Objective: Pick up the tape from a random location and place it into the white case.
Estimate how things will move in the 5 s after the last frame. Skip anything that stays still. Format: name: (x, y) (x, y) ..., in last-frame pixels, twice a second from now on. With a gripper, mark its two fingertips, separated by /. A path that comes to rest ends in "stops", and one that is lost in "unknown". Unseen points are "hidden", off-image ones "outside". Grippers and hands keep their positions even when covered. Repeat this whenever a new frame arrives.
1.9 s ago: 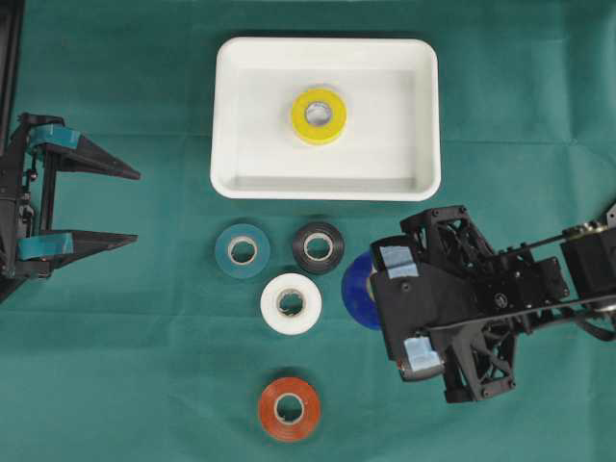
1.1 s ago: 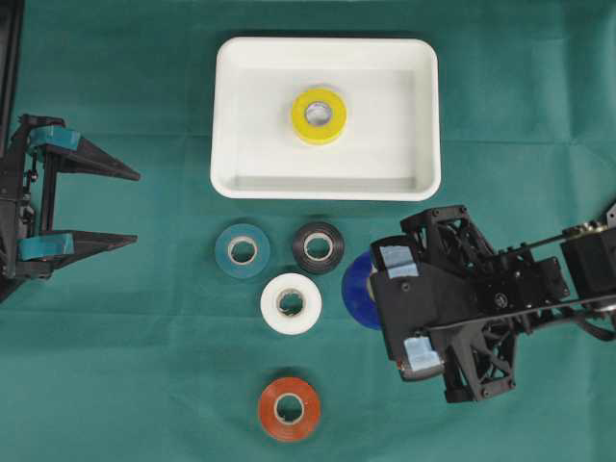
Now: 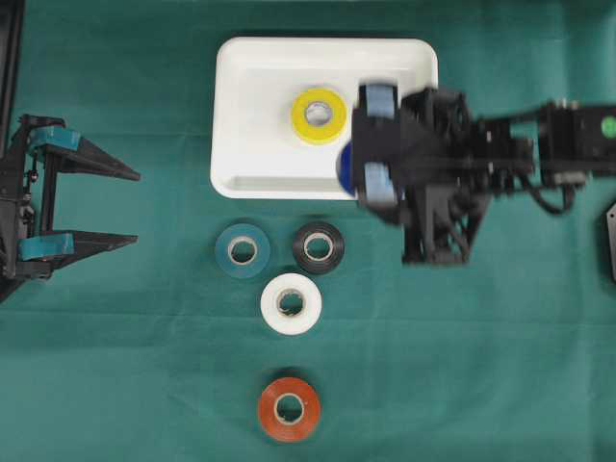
blue tape roll: (372, 167) (387, 86) (396, 46) (398, 41) (398, 41) (398, 41) (393, 54) (385, 84) (382, 104) (383, 110) (384, 114)
robot's right gripper: (367, 207)/(370, 177) (373, 109)/(381, 82) (381, 67)/(392, 42) (381, 67)/(392, 42) (381, 67)/(392, 42) (381, 67)/(392, 42) (376, 75)/(387, 51) (367, 109)/(376, 87) (365, 136)/(373, 115) (365, 136)/(373, 116) (361, 150)/(380, 101)

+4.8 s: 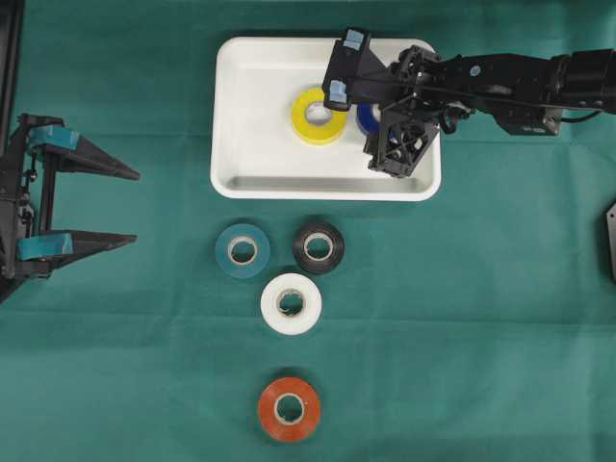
robot's right gripper: (361, 148)/(379, 103) (364, 145)/(384, 95) (372, 96)/(395, 37) (371, 93)/(395, 34) (344, 179)/(355, 114) (357, 184)/(367, 118) (438, 178)/(447, 105) (498, 197)/(504, 126) (509, 218)/(512, 151) stops

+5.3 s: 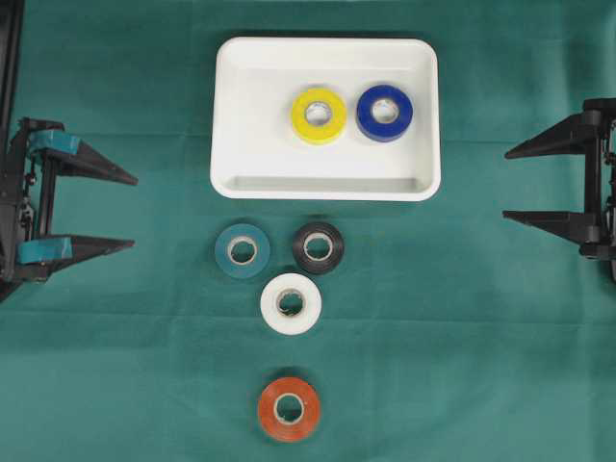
robot's left gripper: (136, 179)/(130, 253) (137, 198)/(125, 273) (158, 199)/(146, 275) (224, 204)/(214, 282) (239, 210)/(231, 285) (242, 217)/(234, 290) (230, 217)/(223, 287) (229, 217)/(223, 287) (230, 217)/(223, 287) (234, 218)/(228, 288) (241, 229)/(235, 294)

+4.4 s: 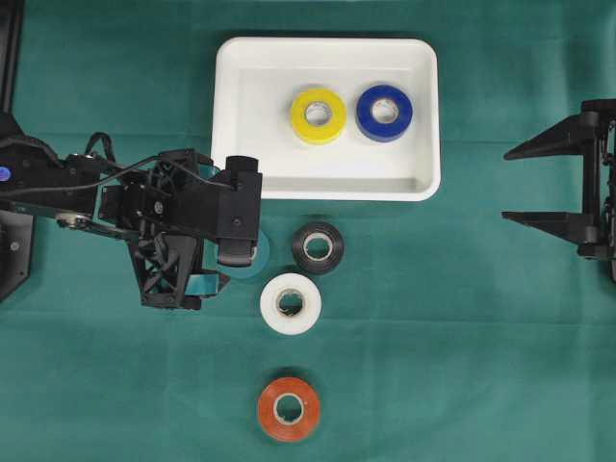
teal tape roll: (242, 250) (242, 250) (242, 250) (242, 250) (242, 250) (241, 248) hidden hidden (218, 207) (210, 198) (210, 198)
robot's left gripper: (233, 217)/(227, 287) (239, 227)/(233, 293) (242, 235)/(237, 297) (248, 242)/(243, 301) (244, 253)/(241, 286) (237, 257)/(237, 271) (236, 251)/(235, 266) (233, 244)/(232, 261) (219, 223)/(218, 242) (212, 218)/(210, 237) (212, 218)/(210, 237)

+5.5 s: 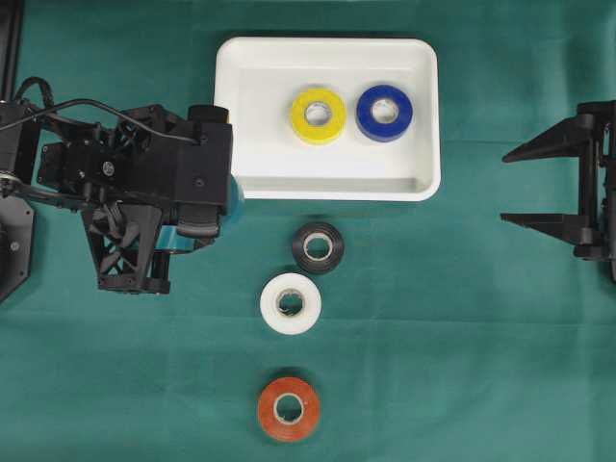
teal tape roll: (210, 198) (209, 170) (207, 142) (206, 114) (218, 74) (231, 34) (240, 31) (246, 31) (245, 40) (249, 72) (255, 97)
robot's left gripper: (212, 218)/(210, 237) (212, 217)/(210, 237) (213, 213)/(212, 232) (211, 124)/(215, 142) (187, 54)/(195, 69) (243, 42)/(250, 57) (254, 38)/(261, 53) (254, 40)/(261, 55) (252, 47)/(258, 62) (259, 86)/(265, 100) (264, 109)/(269, 121)

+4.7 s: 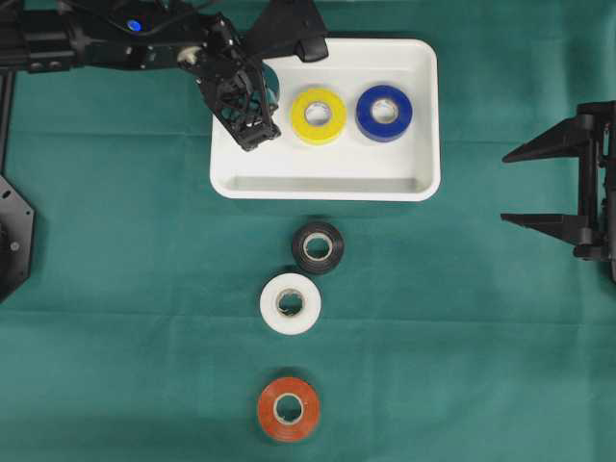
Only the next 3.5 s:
teal tape roll: (252, 90) (257, 102) (262, 114) (263, 116) (263, 116) (263, 116) (263, 116) hidden
robot's left gripper: (262, 100)/(268, 112) (269, 110)/(274, 123) (265, 108)/(275, 138) (258, 99)/(276, 151) (245, 73)/(265, 130) (235, 39)/(257, 102) (257, 96)/(266, 164) (261, 159)/(259, 230)

